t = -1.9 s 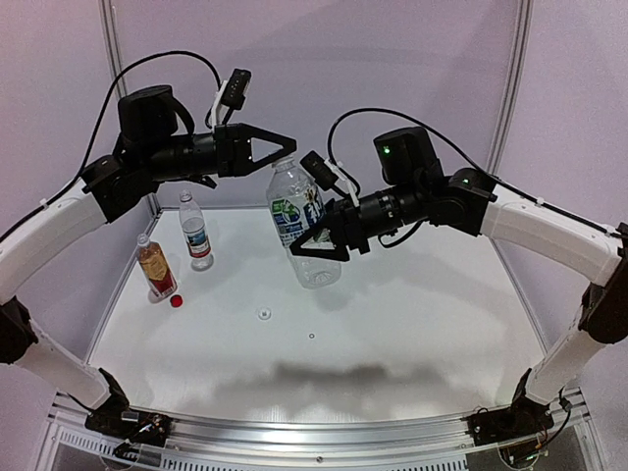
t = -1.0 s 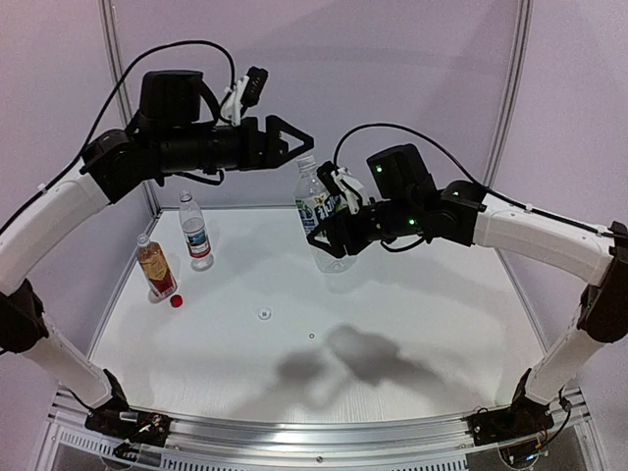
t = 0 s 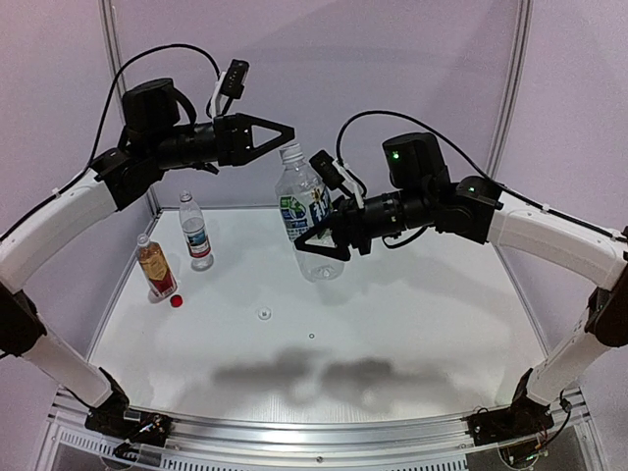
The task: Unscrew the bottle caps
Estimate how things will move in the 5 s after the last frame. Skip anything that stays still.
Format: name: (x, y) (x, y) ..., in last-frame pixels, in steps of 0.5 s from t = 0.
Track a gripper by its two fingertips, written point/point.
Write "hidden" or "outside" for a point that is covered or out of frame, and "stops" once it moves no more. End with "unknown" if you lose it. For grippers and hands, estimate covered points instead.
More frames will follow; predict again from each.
clear bottle with green and blue label: (307, 215) (307, 219) (308, 222) (312, 215) (321, 206) (325, 208) (328, 196) (323, 192) (320, 215) (323, 225) (325, 226)
white bottle cap: (289, 150) (289, 155) (290, 158) (293, 155) (299, 150) (304, 153) (309, 139) (305, 130) (298, 148) (299, 156) (301, 156)
left gripper: (293, 134)/(292, 132) (310, 139)/(307, 137) (314, 149)/(311, 146) (316, 146)/(310, 143) (318, 141)/(307, 139) (309, 141)/(294, 139) (258, 113)/(228, 119) (255, 125)/(232, 131) (271, 121)/(257, 122) (291, 130)/(285, 129) (317, 144)/(311, 143)
right gripper: (294, 243)/(309, 218) (295, 249)/(309, 222) (297, 252)/(310, 225) (301, 243)/(316, 218) (308, 231)/(328, 208) (314, 234)/(333, 211) (315, 223)/(333, 200) (311, 220)/(327, 196) (310, 245)/(324, 217) (314, 257)/(326, 226) (317, 258)/(329, 227)

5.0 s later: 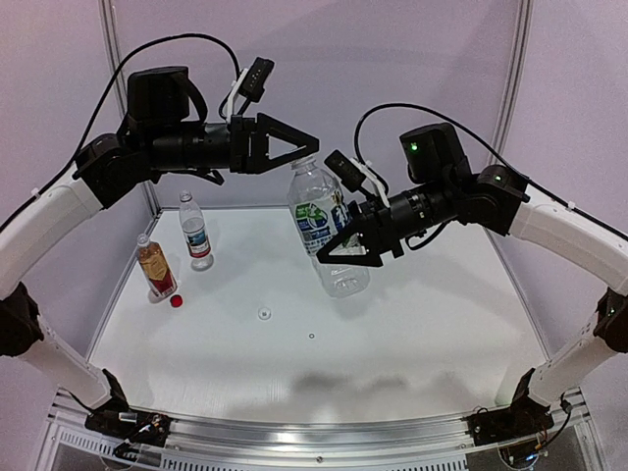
clear bottle with green and blue label: (325, 226) (327, 223) (336, 202) (345, 197) (354, 200) (364, 204) (378, 204) (395, 202) (398, 206) (397, 208) (392, 212)
white bottle cap: (301, 156) (302, 155) (314, 141) (310, 144) (296, 158) (283, 172) hidden hidden (246, 314) (246, 324) (250, 332)
left gripper: (319, 145)/(313, 144) (322, 139)/(315, 138) (331, 126)/(320, 126) (325, 134)/(312, 133) (309, 151)/(296, 150) (294, 169)/(281, 167) (277, 209)/(264, 207) (259, 266)/(247, 265) (255, 289)/(239, 288) (252, 286)/(227, 283) (232, 244)/(195, 241)
right gripper: (317, 258)/(329, 227) (319, 255)/(332, 225) (323, 227)/(341, 204) (332, 220)/(352, 200) (341, 222)/(362, 203) (349, 225)/(372, 207) (362, 225)/(386, 208) (377, 223)/(402, 207) (380, 228)/(406, 211) (380, 230)/(405, 213) (374, 234)/(399, 217)

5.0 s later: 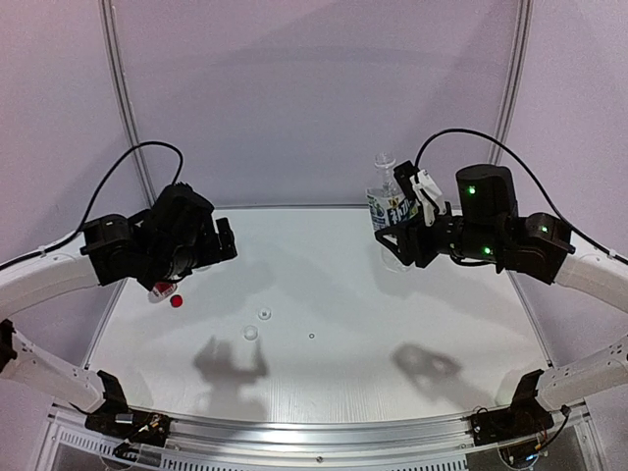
clear bottle with green and blue label: (391, 212) (386, 217) (363, 241) (356, 248) (355, 248) (349, 250) (325, 244) (285, 217) (271, 232) (270, 246) (268, 257)
left gripper: (231, 240)/(192, 237) (214, 182)/(168, 188) (306, 148)/(269, 152) (344, 162)/(312, 158) (360, 194)/(331, 180) (354, 197)/(344, 191) (331, 197)/(321, 191) (292, 178)/(279, 176) (278, 194)/(263, 193) (276, 208)/(260, 207) (274, 222)/(257, 221)
right gripper: (374, 235)/(398, 217) (368, 240)/(392, 221) (348, 271)/(366, 243) (342, 280)/(359, 249) (342, 280)/(359, 249) (340, 282)/(369, 241) (352, 272)/(371, 241) (385, 270)/(410, 241) (392, 268)/(419, 241) stops

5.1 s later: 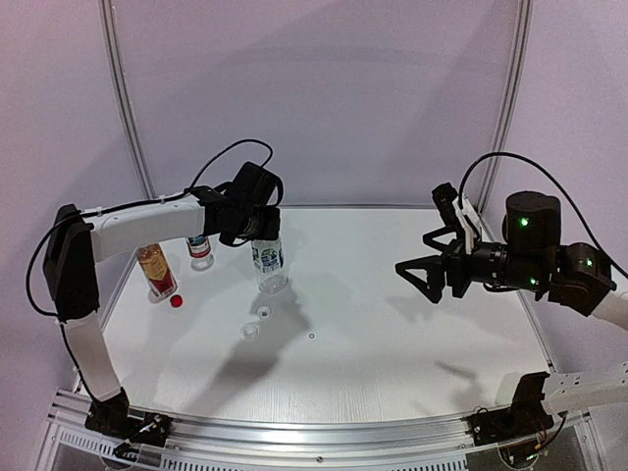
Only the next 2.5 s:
left gripper: (274, 224)/(257, 223) (283, 220)/(246, 218) (249, 188)/(210, 187) (141, 173)/(101, 179) (93, 239)/(48, 252) (78, 273)/(33, 290)
right gripper: (395, 268)/(422, 238) (394, 265)/(422, 237) (390, 245)/(418, 227) (388, 182)/(416, 188) (380, 196)/(409, 198) (366, 202)/(392, 204)

